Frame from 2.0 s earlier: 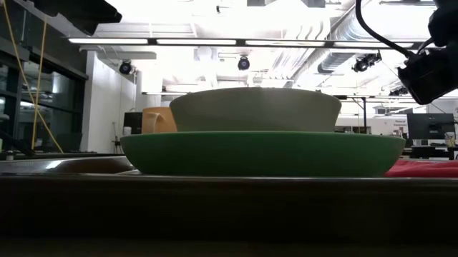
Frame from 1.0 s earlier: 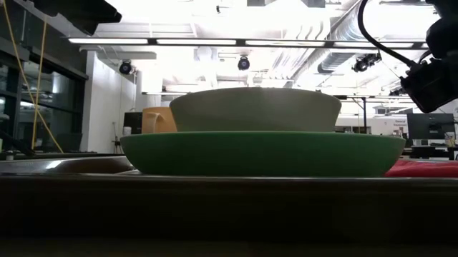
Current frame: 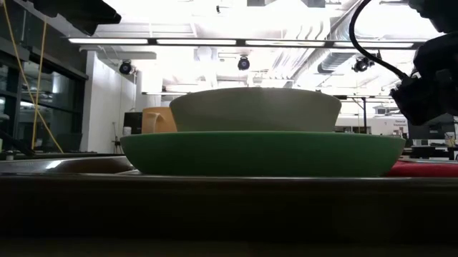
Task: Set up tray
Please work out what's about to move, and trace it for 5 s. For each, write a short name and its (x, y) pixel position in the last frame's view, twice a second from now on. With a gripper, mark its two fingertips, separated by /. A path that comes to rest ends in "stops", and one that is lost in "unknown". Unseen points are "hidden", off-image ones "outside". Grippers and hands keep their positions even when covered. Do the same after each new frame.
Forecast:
red cloth napkin: (426, 168) (426, 168) (436, 146) (434, 131) (437, 148) (432, 162) (431, 165) (429, 168) (425, 170) stops
robot's right gripper: outside outside outside (456, 77)/(456, 77) outside outside outside outside outside outside outside

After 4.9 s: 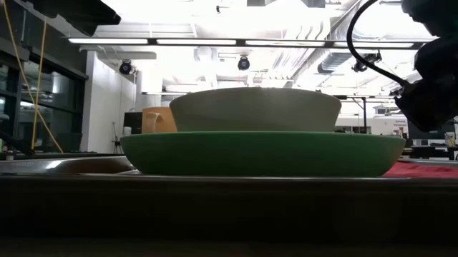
robot's left gripper: (120, 20)/(114, 14) (120, 20)/(114, 14) (120, 20)/(114, 14) (120, 20)/(114, 14) (120, 21)/(114, 16) (112, 28)/(108, 24) (98, 23)/(93, 20) (91, 32)/(86, 29) (89, 24)/(84, 21) (96, 32)/(92, 30) (95, 38)/(89, 36)
robot's right gripper: outside outside outside outside outside (410, 67)/(410, 67) (378, 59)/(378, 59) (377, 73)/(377, 73) (374, 77)/(374, 77) (358, 77)/(358, 77) (354, 80)/(354, 80)

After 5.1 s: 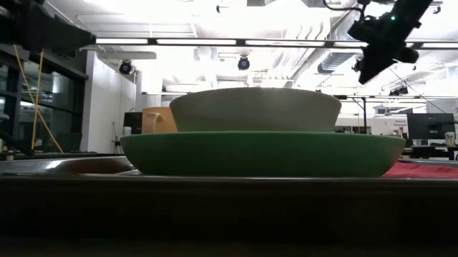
robot's left gripper: (96, 39)/(90, 36) (97, 46)/(91, 43) (104, 60)/(99, 58) (114, 74)/(109, 72) (113, 75)/(109, 73) (113, 75)/(109, 74) (113, 77)/(109, 75) stops
robot's right gripper: (360, 83)/(360, 83) (367, 87)/(367, 87) (367, 87)/(367, 87) (386, 93)/(386, 93) (385, 100)/(385, 100) (386, 111)/(386, 111) (412, 140)/(412, 140) (395, 139)/(399, 139) (383, 151)/(397, 152) (396, 165)/(412, 166) (393, 171)/(405, 172)

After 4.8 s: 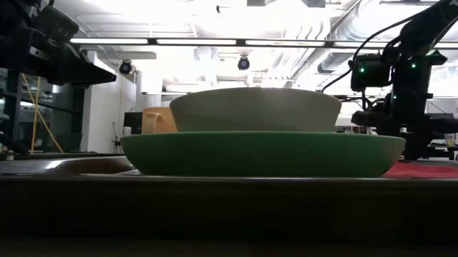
metal fork: hidden hidden hidden hidden hidden (395, 145) (394, 135) (400, 129) (407, 126) (409, 126) (409, 134)
robot's right gripper: (392, 166)/(405, 167) (392, 174)/(404, 173) (395, 177)/(404, 176) (400, 176)/(400, 176) (397, 171)/(398, 171) (385, 151)/(385, 151) (379, 137)/(379, 137) (383, 135)/(383, 135) (390, 133)/(391, 133) (390, 132)/(391, 132) (367, 144)/(368, 144)

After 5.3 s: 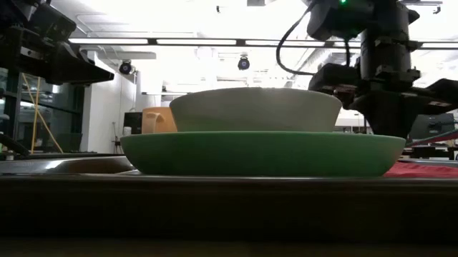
metal fork: (411, 144) (418, 146) (418, 152) (418, 163) (417, 169) stops
robot's right gripper: (387, 155)/(388, 155) (403, 156)/(404, 156) (404, 161)/(405, 161) (406, 169)/(407, 169) (402, 170)/(404, 170) (411, 163)/(413, 163) (397, 128)/(399, 129) (357, 101)/(358, 101) (346, 98)/(347, 98) (343, 101)/(344, 101) (338, 110)/(339, 110)

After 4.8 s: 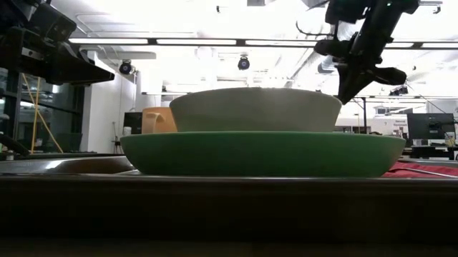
robot's right gripper: (339, 103)/(340, 104) (332, 117)/(332, 117) (322, 114)/(323, 115) (318, 112)/(325, 116) (308, 106)/(315, 111) (312, 109)/(320, 114) (313, 131)/(322, 135) (326, 129)/(334, 131) (319, 115)/(327, 116) (323, 116)/(331, 116) (327, 117)/(336, 116)

